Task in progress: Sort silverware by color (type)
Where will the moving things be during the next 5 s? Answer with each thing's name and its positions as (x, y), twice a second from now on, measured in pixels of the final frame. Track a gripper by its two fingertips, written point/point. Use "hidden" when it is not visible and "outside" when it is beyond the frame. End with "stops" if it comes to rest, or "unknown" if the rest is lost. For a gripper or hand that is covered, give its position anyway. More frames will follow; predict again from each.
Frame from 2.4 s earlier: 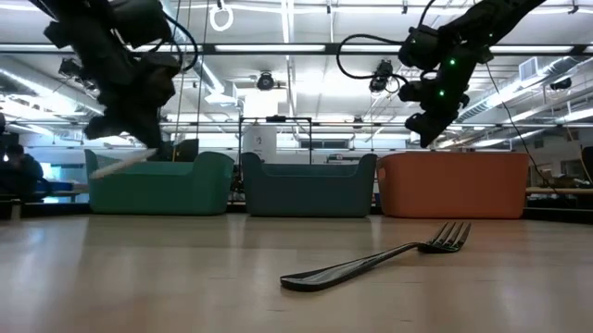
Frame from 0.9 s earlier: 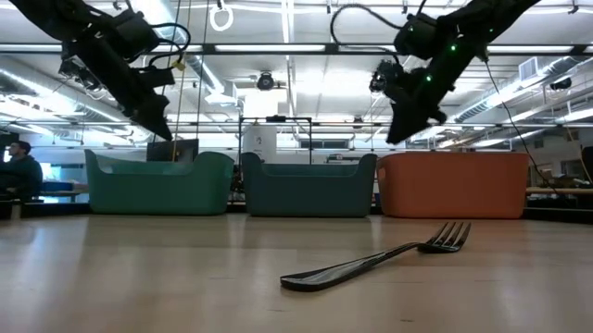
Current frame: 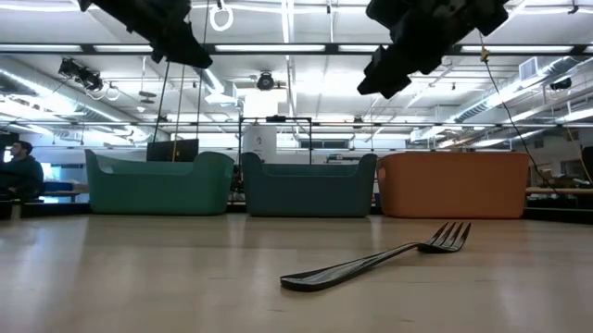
black metal fork: (375, 260) (375, 260) (375, 260) (371, 257) (367, 253) (352, 227) (352, 225) (337, 225) (338, 224) (339, 223) (350, 190)
robot's left gripper: (209, 67)/(212, 64) (198, 84)/(201, 81) (197, 84)/(200, 81) (196, 86)/(198, 83) (191, 91)/(194, 88) (187, 95)/(189, 92) stops
robot's right gripper: (369, 74)/(360, 85) (377, 89)/(360, 102) (417, 167)/(389, 175) (410, 222)/(381, 223) (403, 247)/(382, 246) (362, 221)/(358, 219) (364, 207)/(358, 207) (355, 216)/(350, 215) (353, 217)/(348, 216) (357, 232)/(355, 231) (366, 196)/(366, 197)

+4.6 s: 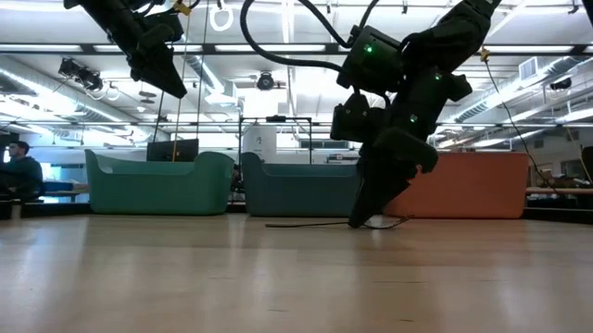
black metal fork: (339, 223) (350, 178) (350, 120) (335, 121) hidden hidden hidden hidden hidden hidden hidden
robot's left gripper: (184, 97)/(186, 95) (183, 97)/(186, 94) (192, 90)/(196, 86) (195, 87)/(199, 83) (195, 87)/(200, 82) (164, 53)/(169, 48) (137, 70)/(141, 64) (149, 113)/(153, 107) (148, 123)/(152, 118) (149, 139)/(153, 136) (150, 147)/(155, 142)
robot's right gripper: (358, 231)/(357, 231) (366, 173)/(366, 173) (357, 121)/(357, 121) (336, 138)/(336, 138) (327, 128)/(331, 131) (353, 41)/(356, 47) (408, 15)/(410, 22) (433, 44)/(433, 52) (436, 86)/(435, 94) (436, 99)/(436, 105) (437, 124)/(439, 129)

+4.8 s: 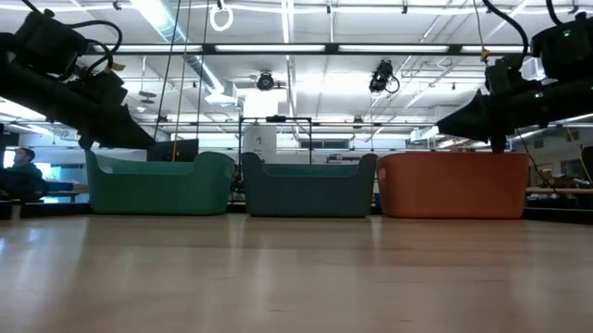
robot's left gripper: (149, 148)/(153, 144) (150, 147)/(155, 141) (153, 133)/(157, 126) (155, 121)/(158, 113) (162, 105)/(164, 97) stops
robot's right gripper: (437, 123)/(439, 129) (437, 124)/(439, 129) (441, 102)/(441, 108) (445, 86)/(445, 92) stops

